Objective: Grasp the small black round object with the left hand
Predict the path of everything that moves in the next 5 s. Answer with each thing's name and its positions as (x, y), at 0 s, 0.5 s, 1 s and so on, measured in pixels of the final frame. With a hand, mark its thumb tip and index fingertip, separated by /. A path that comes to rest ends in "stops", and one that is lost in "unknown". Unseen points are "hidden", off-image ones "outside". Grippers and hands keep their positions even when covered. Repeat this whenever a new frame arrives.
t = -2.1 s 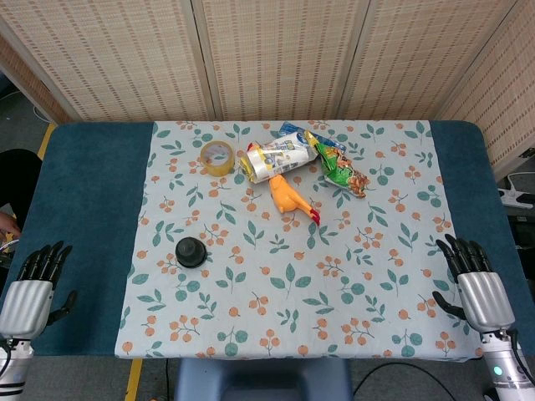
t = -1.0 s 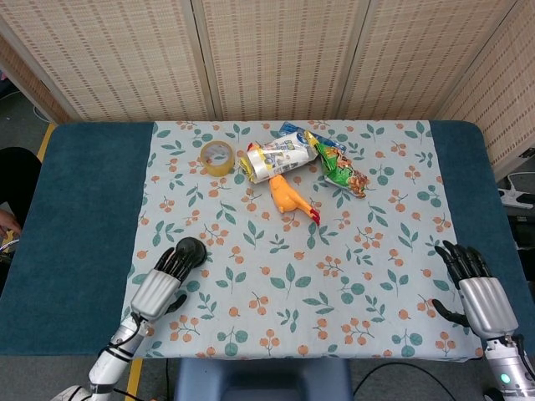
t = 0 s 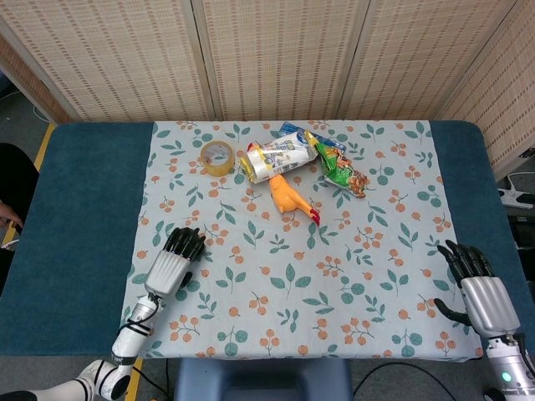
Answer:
black dice cup cover: (191, 251) (187, 251) (186, 243) (176, 231) (182, 241) (180, 241) (155, 214) (160, 222) (181, 245) (184, 249) (184, 252)
round black dice cup base: (191, 253) (188, 252) (188, 244) (178, 232) (186, 243) (186, 242) (156, 211) (163, 224) (183, 246) (185, 250) (185, 253)
left robot hand: (191, 273)/(205, 237) (184, 267)/(199, 233) (183, 262)/(196, 233) (173, 253)/(184, 222) (182, 262)/(188, 229) (177, 256)/(189, 233) (148, 219)/(170, 222) (158, 239)/(170, 218) (186, 258)/(196, 240) (187, 263)/(200, 243) (185, 267)/(202, 239)
right robot hand: (435, 299)/(437, 245) (434, 301)/(436, 247) (433, 303)/(433, 249) (428, 306)/(427, 253) (423, 309)/(420, 255) stops

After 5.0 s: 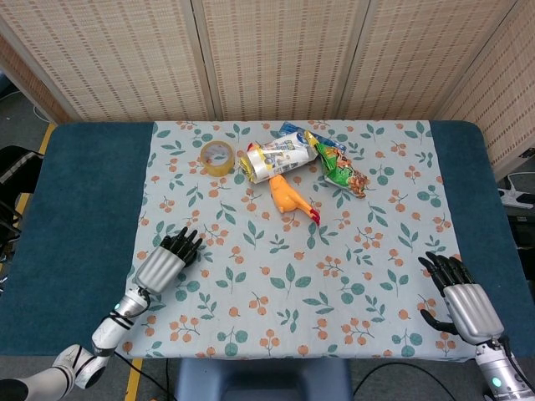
black dice cup cover: (184, 251) (187, 255) (187, 256) (187, 256) (187, 256) (187, 256) (187, 256) (190, 255) (191, 249) (198, 256) (198, 248)
round black dice cup base: (185, 252) (188, 256) (188, 256) (188, 256) (188, 256) (188, 256) (188, 257) (191, 257) (194, 250) (201, 259) (201, 259)
robot's left hand: (189, 253) (194, 256) (194, 250) (196, 248) (192, 245) (190, 253) (187, 259) (188, 258) (191, 250) (201, 244) (198, 248)

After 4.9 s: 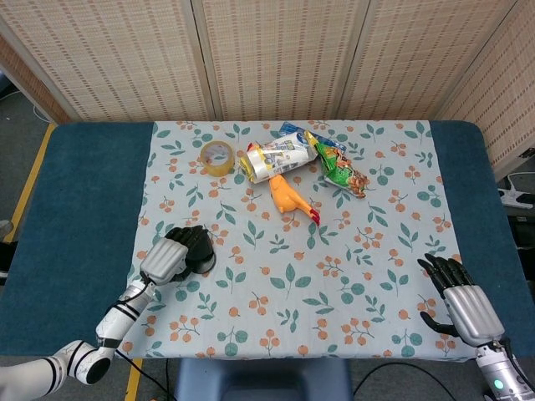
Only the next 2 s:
black dice cup cover: (198, 249) (196, 246) (196, 246) (185, 246) (180, 247)
left robot hand: (190, 268)/(207, 231) (188, 265)/(208, 228) (186, 262)/(202, 231) (173, 254)/(187, 226) (166, 235)/(177, 209)

